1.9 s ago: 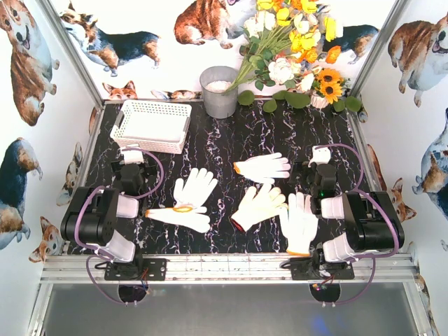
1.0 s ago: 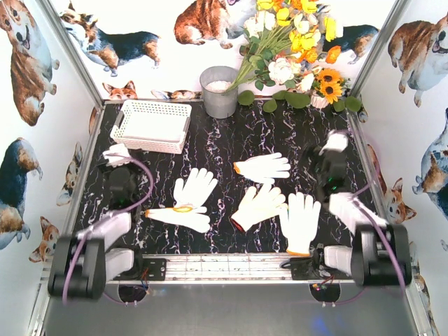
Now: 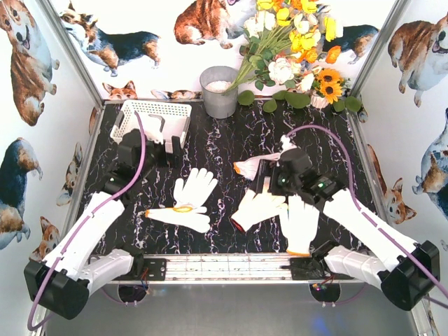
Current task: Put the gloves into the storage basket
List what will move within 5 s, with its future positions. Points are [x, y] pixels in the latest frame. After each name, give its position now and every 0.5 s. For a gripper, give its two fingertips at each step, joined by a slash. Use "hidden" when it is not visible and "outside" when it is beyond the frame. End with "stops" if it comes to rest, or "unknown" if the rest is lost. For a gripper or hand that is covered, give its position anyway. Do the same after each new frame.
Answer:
cream glove with red cuff: [258, 207] [258, 207] [258, 207] [258, 207] [257, 207] [249, 213] [240, 220] [240, 220] [240, 220] [239, 219] [234, 214]
cream glove with red cuff: [258, 208] [258, 208] [258, 208] [258, 208] [257, 208] [248, 214] [240, 220] [239, 220] [239, 220] [239, 220] [233, 215]
robot's left gripper: [158, 146]/[183, 150] [162, 168]/[185, 171] [160, 162]/[183, 164] [159, 163]/[183, 165] [162, 164]/[185, 166] [170, 166]/[192, 170] [179, 174]/[200, 178] [207, 197]/[222, 199] [225, 206]/[235, 207] [229, 210]/[233, 210] [222, 215]/[223, 215]
robot's right gripper: [251, 186]/[270, 188] [253, 205]/[272, 210] [257, 214]/[269, 221] [256, 214]/[265, 220] [258, 217]/[261, 218] [247, 222]/[247, 223] [239, 226]/[247, 225] [250, 212]/[262, 215] [254, 220]/[267, 224] [253, 222]/[261, 225] [248, 209]/[252, 210]

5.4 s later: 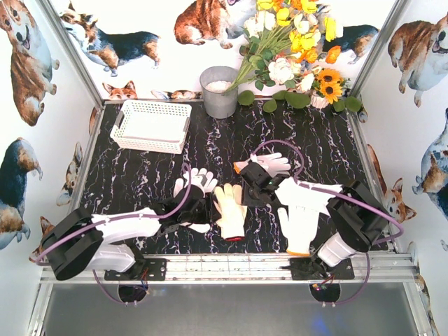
cream glove with red cuff: [230, 210] [230, 210] [230, 210] [231, 209] [252, 205] [269, 200] [260, 198] [221, 206] [222, 211] [223, 215] [225, 219]
cream glove with red cuff: [230, 212] [230, 212] [230, 212] [230, 212] [248, 208] [263, 205] stops
robot's left gripper: [215, 216]/[221, 216] [218, 208]/[225, 208] [218, 210]/[225, 210] [206, 206]/[215, 206] [200, 205]/[209, 205] [198, 204]/[208, 205] [194, 200]/[206, 201] [187, 191]/[200, 192] [204, 207]/[216, 208] [214, 215]/[223, 216] [221, 214]/[229, 214]
robot's right gripper: [243, 203]/[249, 203] [237, 202]/[245, 203] [235, 217]/[243, 218] [240, 219]/[242, 219] [259, 213]/[260, 213] [283, 202]/[284, 202] [268, 195]/[269, 196] [227, 202]/[228, 202] [237, 231]/[238, 231] [229, 231]/[230, 232] [232, 228]/[233, 229]

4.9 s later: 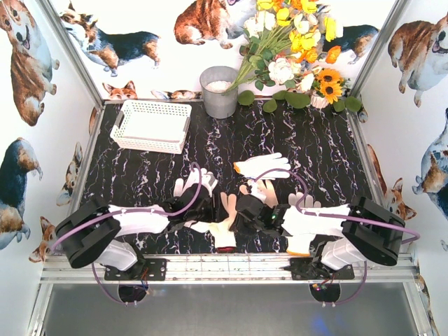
robot's left gripper: [220, 214]/[228, 215] [229, 211]/[237, 212] [224, 211]/[232, 211] [208, 212]/[220, 213] [206, 208]/[217, 209] [215, 223]/[220, 223] [222, 224]/[227, 225] [206, 201]/[227, 203] [156, 172]/[180, 170] [146, 173]/[170, 171] [144, 172]/[169, 171]
robot's right gripper: [231, 228]/[233, 229] [246, 226]/[248, 227] [239, 228]/[241, 228] [230, 228]/[237, 229] [231, 216]/[237, 217] [229, 211]/[233, 212] [235, 211]/[238, 212] [244, 199]/[258, 202] [269, 202]/[285, 209] [266, 204]/[278, 209] [266, 204]/[278, 208]

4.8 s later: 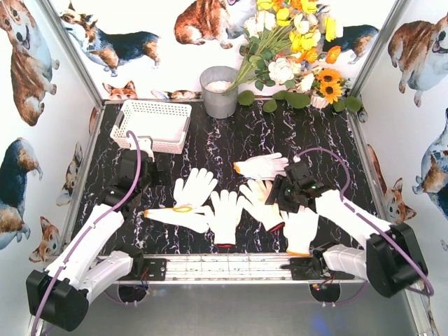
cream glove with red cuff: [262, 205] [262, 205] [262, 205] [260, 205] [257, 195] [253, 185] [249, 179] [246, 174] [244, 176] [237, 196] [230, 198]
robot's left gripper: [145, 172]/[169, 171] [145, 172]/[169, 171] [145, 173]/[169, 171] [165, 173]/[185, 176] [213, 192]/[230, 203] [239, 202]/[254, 213] [243, 197]/[255, 201] [248, 196]/[254, 197] [248, 190]/[248, 190] [234, 207]/[234, 207] [221, 194]/[221, 194]
robot's right gripper: [266, 203]/[278, 207] [268, 202]/[279, 206] [269, 204]/[273, 205] [267, 200]/[267, 200] [263, 190]/[263, 190] [256, 172]/[256, 172] [251, 168]/[251, 168] [250, 167]/[250, 167] [250, 164]/[250, 164] [242, 188]/[242, 188] [232, 181]/[232, 181]

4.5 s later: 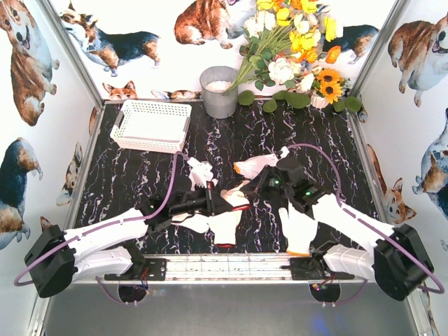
cream glove with red cuff: [236, 197] [230, 198] [224, 199] [223, 204] [225, 209] [227, 213] [227, 217] stops
robot's left gripper: [233, 206]/[233, 206] [220, 194]/[220, 194] [216, 209]/[216, 209] [218, 220]/[218, 220] [218, 229]/[218, 229] [219, 233]/[219, 233] [217, 234]/[221, 235] [209, 232]/[221, 233] [212, 236]/[222, 236] [216, 238]/[219, 238] [211, 240]/[214, 240]
robot's right gripper: [242, 189]/[242, 189] [231, 180]/[231, 180] [228, 190]/[228, 190] [229, 201]/[229, 201] [230, 208]/[230, 208] [234, 214]/[234, 214] [234, 218]/[235, 219] [237, 219]/[244, 221] [237, 235]/[243, 237] [236, 237]/[237, 238] [236, 238]/[236, 238]

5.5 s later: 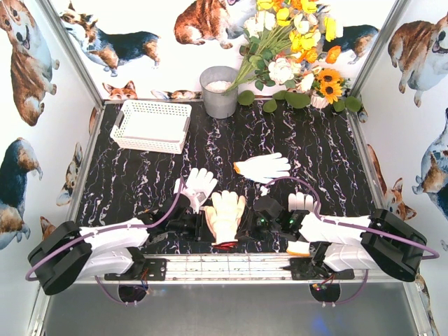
cream glove with red cuff: [225, 219] [225, 219] [225, 218] [228, 220] [231, 222] [232, 223] [232, 222] [234, 222] [234, 222] [234, 222] [229, 224]
cream glove with red cuff: [226, 218] [226, 218] [226, 217] [229, 218] [232, 220] [233, 221] [233, 221] [235, 220] [235, 220] [235, 220] [230, 223]
robot's left gripper: [214, 240]/[216, 240] [215, 242]/[215, 242] [217, 244]/[217, 244] [221, 246]/[221, 246] [221, 245]/[221, 245] [221, 244]/[221, 244] [209, 236]/[217, 236] [215, 226]/[224, 227] [224, 220]/[231, 221] [233, 228]/[235, 228] [225, 237]/[226, 237]
robot's right gripper: [236, 237]/[236, 237] [236, 237]/[236, 237] [235, 236]/[235, 236] [239, 238]/[239, 238] [242, 242]/[242, 242] [240, 244]/[240, 244] [241, 244]/[241, 244] [241, 240]/[246, 243] [245, 224]/[257, 228] [244, 225]/[249, 227] [238, 228]/[240, 229]

